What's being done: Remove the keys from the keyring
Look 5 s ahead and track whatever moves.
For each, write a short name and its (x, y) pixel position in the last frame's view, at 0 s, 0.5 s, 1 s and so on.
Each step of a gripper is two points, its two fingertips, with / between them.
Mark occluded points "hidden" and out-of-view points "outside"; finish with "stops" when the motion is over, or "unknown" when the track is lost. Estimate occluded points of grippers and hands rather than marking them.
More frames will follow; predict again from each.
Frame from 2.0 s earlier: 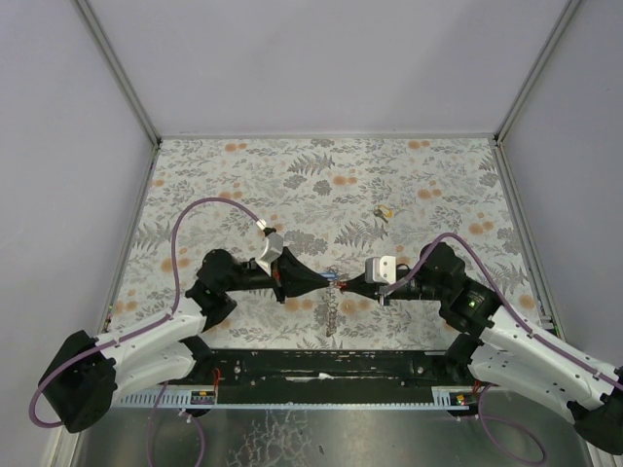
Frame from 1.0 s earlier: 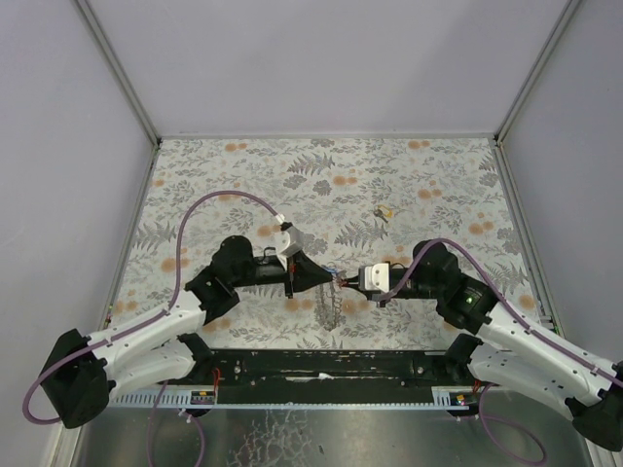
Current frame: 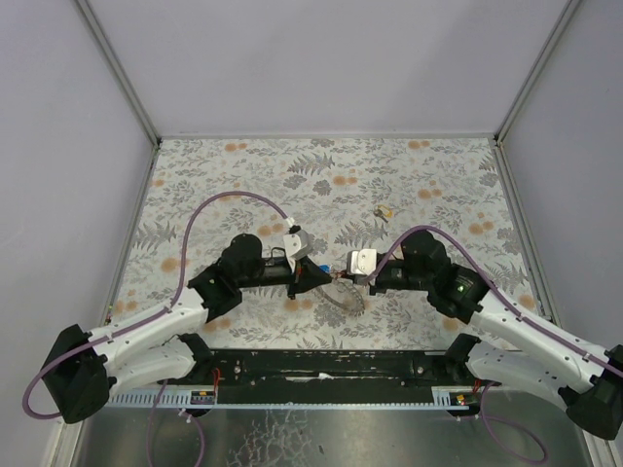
key with red tag: (341, 275) hidden hidden hidden hidden hidden hidden hidden hidden hidden (334, 288)
robot's right gripper: (341, 273)/(341, 273) (346, 277)/(346, 277) (349, 278)/(349, 278) (350, 277)/(350, 277) (347, 271)/(347, 271) (345, 273)/(345, 273) (343, 271)/(343, 271) (340, 272)/(337, 268) (339, 276)/(329, 261) (333, 284)/(317, 255) (351, 289)/(346, 273)

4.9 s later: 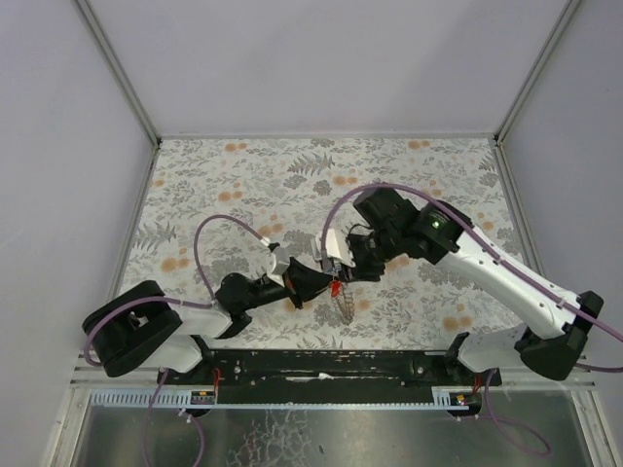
key with red tag: (335, 288) (329, 289) (329, 291) (329, 292) (329, 295) (336, 301) stops
robot's left gripper: (338, 276)/(338, 277) (332, 279)/(332, 279) (332, 281)/(332, 282) (333, 284)/(333, 284) (333, 285)/(333, 285) (332, 280)/(333, 288) (307, 271)/(314, 293) (320, 281)/(325, 296) (326, 283)/(331, 297) (333, 286)/(336, 299) (337, 295)/(337, 297)
robot's right gripper: (347, 280)/(343, 264) (343, 291)/(341, 281) (338, 287)/(336, 277) (336, 288)/(334, 278) (335, 285)/(335, 283) (336, 285)/(336, 285) stops

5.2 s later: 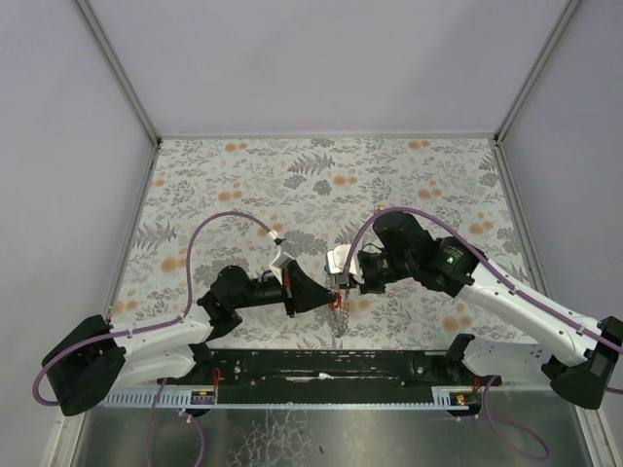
large metal keyring: (338, 308) (339, 307) (343, 307) (343, 310) (336, 312) (334, 313) (335, 314) (334, 314) (331, 311) (325, 309) (323, 311)
key with blue tag: (328, 271) (332, 276) (335, 282) (335, 288) stops
robot's left gripper: (337, 296)/(337, 297) (334, 291)/(334, 291) (338, 293)/(338, 294) (332, 290)/(334, 299) (324, 288)/(325, 298) (331, 296)/(331, 308) (334, 289)/(335, 302) (338, 292)/(339, 299) (338, 294)/(338, 295) stops
robot's right gripper: (340, 285)/(340, 285) (341, 283)/(341, 283) (344, 286)/(344, 286) (342, 287)/(342, 287) (339, 290)/(339, 290) (338, 291)/(338, 291) (338, 295)/(338, 295) (338, 294)/(338, 294) (338, 292)/(338, 292) (340, 295)/(339, 292) (338, 298)/(337, 293)

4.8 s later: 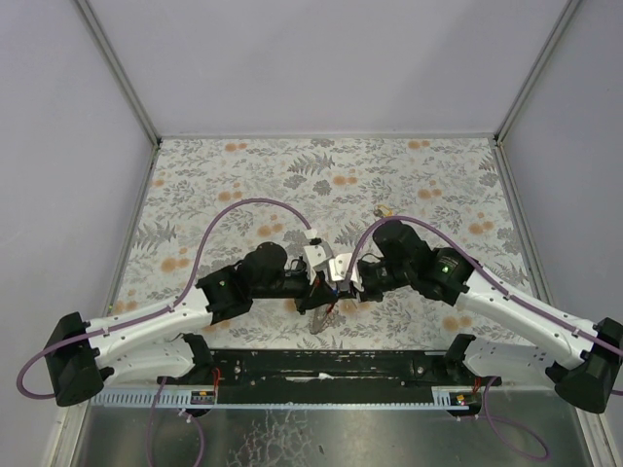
key with blue tag: (335, 291) (334, 291) (334, 294) (332, 297) (331, 297) (330, 295) (330, 293) (330, 292) (328, 300) stops
robot's right gripper: (338, 297)/(338, 293) (338, 298)/(337, 293) (339, 289)/(338, 280) (335, 301)/(334, 286) (330, 297)/(330, 291) (330, 296)/(330, 296) (332, 287)/(332, 287) (334, 287)/(334, 287) (341, 291)/(340, 280) (340, 306)/(338, 295) (341, 310)/(340, 303)

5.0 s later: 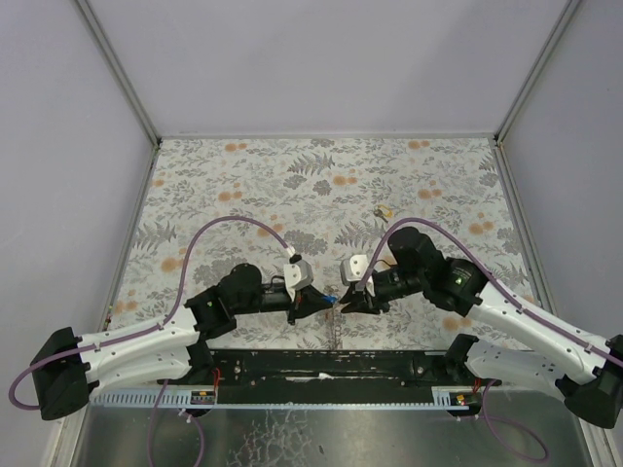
robot's left gripper: (334, 304)/(334, 305) (335, 295)/(335, 296) (334, 293)/(334, 294) (335, 295)/(335, 296) (336, 298)/(336, 299) (336, 288)/(339, 302) (320, 276)/(323, 284) (331, 303)/(333, 313) (332, 293)/(335, 310) (322, 291)/(324, 309) (330, 297)/(332, 309)
robot's right gripper: (341, 310)/(340, 303) (339, 298)/(339, 290) (336, 298)/(336, 291) (335, 300)/(336, 291) (336, 296)/(336, 296) stops

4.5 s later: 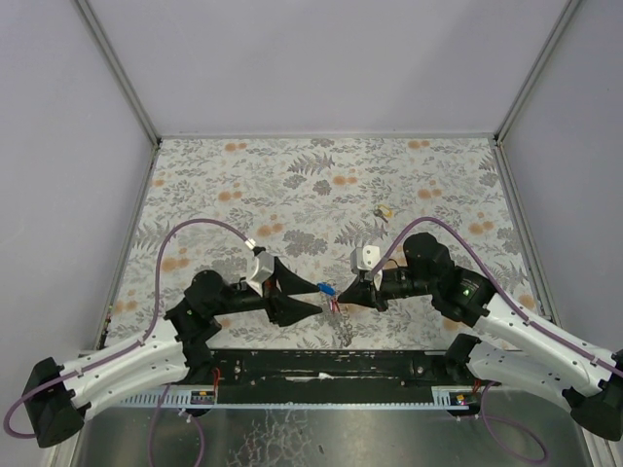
robot's left gripper: (322, 291)/(324, 308) (331, 296)/(332, 309) (334, 296)/(334, 305) (334, 300)/(334, 300) (333, 296)/(333, 296) (332, 296)/(332, 296) (332, 298)/(332, 299) (332, 299)/(332, 299) (333, 300)/(334, 300) (334, 300)/(334, 302) (328, 293)/(329, 304)

